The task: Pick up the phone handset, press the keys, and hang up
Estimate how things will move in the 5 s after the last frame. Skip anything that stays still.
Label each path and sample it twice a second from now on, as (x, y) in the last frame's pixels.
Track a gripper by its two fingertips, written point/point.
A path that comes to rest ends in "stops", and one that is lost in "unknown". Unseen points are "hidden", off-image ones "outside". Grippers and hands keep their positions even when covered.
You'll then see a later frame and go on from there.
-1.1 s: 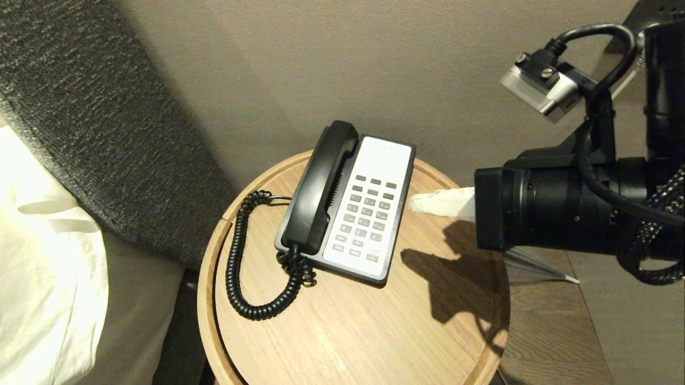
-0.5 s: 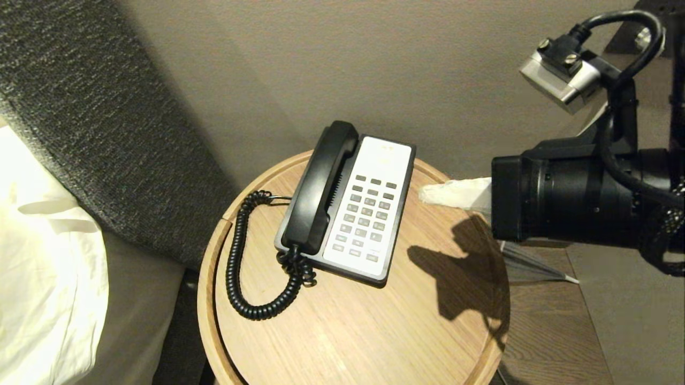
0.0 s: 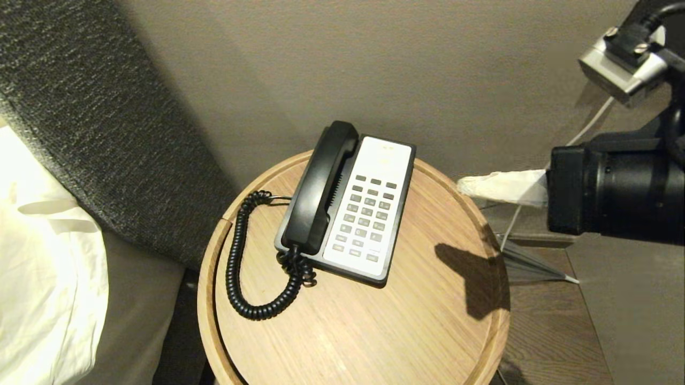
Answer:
robot's right gripper: (463, 189)/(465, 189) (577, 210)/(578, 210) outside outside outside stops

